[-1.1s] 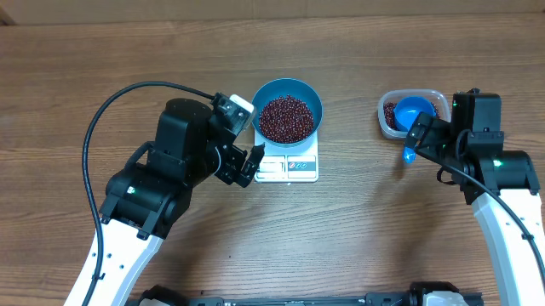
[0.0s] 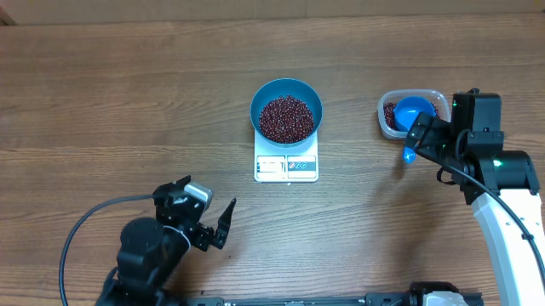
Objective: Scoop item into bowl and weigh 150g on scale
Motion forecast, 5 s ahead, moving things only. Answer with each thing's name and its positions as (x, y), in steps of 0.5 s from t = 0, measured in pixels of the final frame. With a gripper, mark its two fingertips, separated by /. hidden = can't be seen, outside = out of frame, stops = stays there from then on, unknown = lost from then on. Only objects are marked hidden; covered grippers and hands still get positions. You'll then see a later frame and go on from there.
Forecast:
robot's left gripper: (191, 179)/(233, 200) (190, 174)/(233, 194) (160, 173)/(206, 185) (139, 178)/(187, 181) stops
robot's right gripper: (415, 130)/(461, 147) (415, 130)/(461, 147) (415, 130)/(461, 147) (415, 130)/(461, 147) (415, 130)/(461, 147) (415, 130)/(461, 147) (415, 130)/(461, 147) (420, 123)/(466, 141) (410, 136)/(451, 146) (407, 165)/(448, 171) (399, 169)/(444, 170)

